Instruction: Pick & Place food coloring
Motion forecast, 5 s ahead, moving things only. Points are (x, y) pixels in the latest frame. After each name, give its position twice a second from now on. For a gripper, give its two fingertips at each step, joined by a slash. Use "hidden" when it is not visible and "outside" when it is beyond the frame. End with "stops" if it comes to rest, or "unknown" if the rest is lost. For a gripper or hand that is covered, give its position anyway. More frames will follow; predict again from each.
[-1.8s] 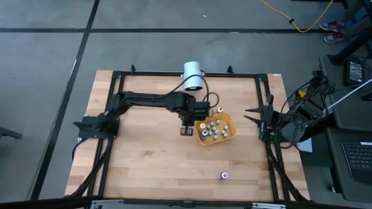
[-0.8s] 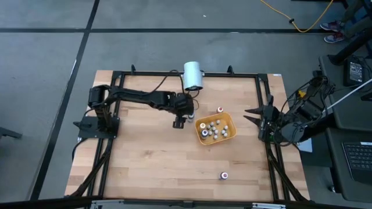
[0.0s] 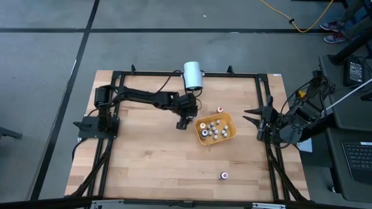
blue food coloring bottle: (191, 117) (191, 117) (191, 109) (201, 112) (206, 132) (210, 138) (211, 138) (210, 137) stops
robot's left gripper: (193, 113)/(192, 121) (192, 116)/(191, 121) (193, 107)/(192, 112) (201, 108)/(200, 114) (206, 127)/(205, 133) (211, 136)/(210, 141) (212, 135)/(211, 140) (208, 135)/(207, 140) stops

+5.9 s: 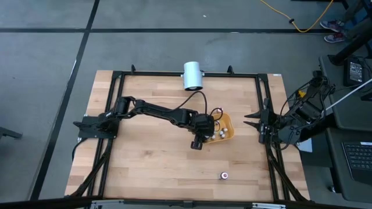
robot's left gripper: (208, 134)/(206, 139) (206, 134)/(204, 140) (206, 133)/(204, 139) (202, 128)/(201, 135) (196, 129)/(194, 136) (195, 129)/(194, 135) (195, 128)/(194, 131) (194, 129)/(194, 130) (193, 129)/(193, 130) (193, 125)/(193, 125) (193, 126)/(193, 127)

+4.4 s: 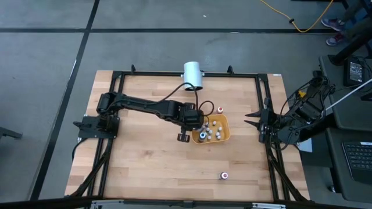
red food coloring bottle: (220, 110) (220, 110) (220, 110) (220, 110) hidden hidden hidden hidden hidden hidden (216, 120)
robot's left gripper: (193, 125)/(193, 126) (193, 126)/(193, 127) (192, 122)/(192, 123) (193, 116)/(193, 117) (193, 113)/(193, 114) (189, 106)/(189, 107) (188, 97)/(188, 98) (188, 97)/(188, 97) (188, 97)/(188, 97) (188, 97)/(188, 97) (182, 87)/(182, 88)
robot's right gripper: (245, 121)/(246, 116) (245, 121)/(246, 116) (244, 120)/(245, 115) (241, 121)/(243, 116) (230, 112)/(235, 103) (214, 107)/(220, 100) (216, 110)/(223, 105) (218, 111)/(223, 106) (217, 111)/(220, 109) (221, 101)/(224, 98) (219, 113)/(221, 109)

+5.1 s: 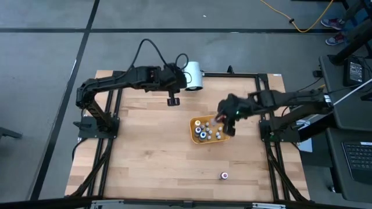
red food coloring bottle: (216, 120) (203, 137) (204, 138) (204, 139) (204, 140) (203, 139) (202, 139) stops
robot's left gripper: (182, 85)/(182, 86) (183, 89)/(183, 90) (183, 90)/(183, 91) (183, 90)/(183, 91) (184, 92)/(184, 93) stops
robot's right gripper: (218, 120)/(219, 115) (214, 134)/(214, 129) (210, 139)/(210, 134) (206, 142)/(206, 137) (205, 140)/(205, 135) (205, 139)/(205, 134) (203, 140)/(203, 135) (202, 135)/(202, 131) (202, 138)/(202, 133) stops

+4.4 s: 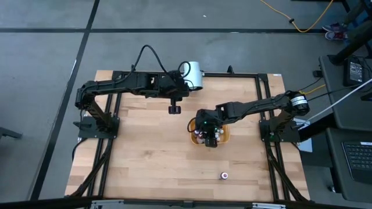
robot's right gripper: (201, 138)/(201, 133) (200, 138)/(199, 134) (200, 138)/(199, 131) (200, 138)/(200, 131) (206, 138)/(206, 131) (206, 140)/(206, 135) (209, 141)/(209, 140) (226, 153)/(225, 151) (227, 175)/(225, 162) (224, 183)/(222, 170) (226, 182)/(225, 171)

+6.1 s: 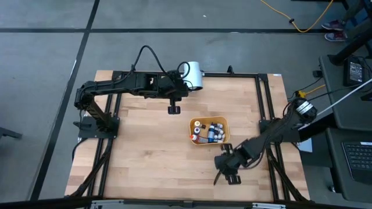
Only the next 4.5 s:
purple food coloring bottle: hidden (211, 138) (209, 127) hidden hidden hidden (204, 129) stops
robot's left gripper: (185, 93)/(185, 94) (185, 93)/(185, 94) (184, 91)/(185, 92) (184, 91)/(184, 91) (184, 91)/(184, 91) (184, 91)/(184, 92) (174, 84)/(175, 85) (153, 112)/(153, 113) (146, 117)/(146, 117) (149, 113)/(149, 113)
robot's right gripper: (223, 172)/(222, 166) (214, 140)/(213, 134) (211, 131)/(211, 126) (207, 131)/(207, 126) (206, 133)/(205, 127) (204, 134)/(203, 126) (211, 119)/(211, 111) (228, 105)/(228, 104) (232, 106)/(232, 106) (236, 107)/(236, 107)

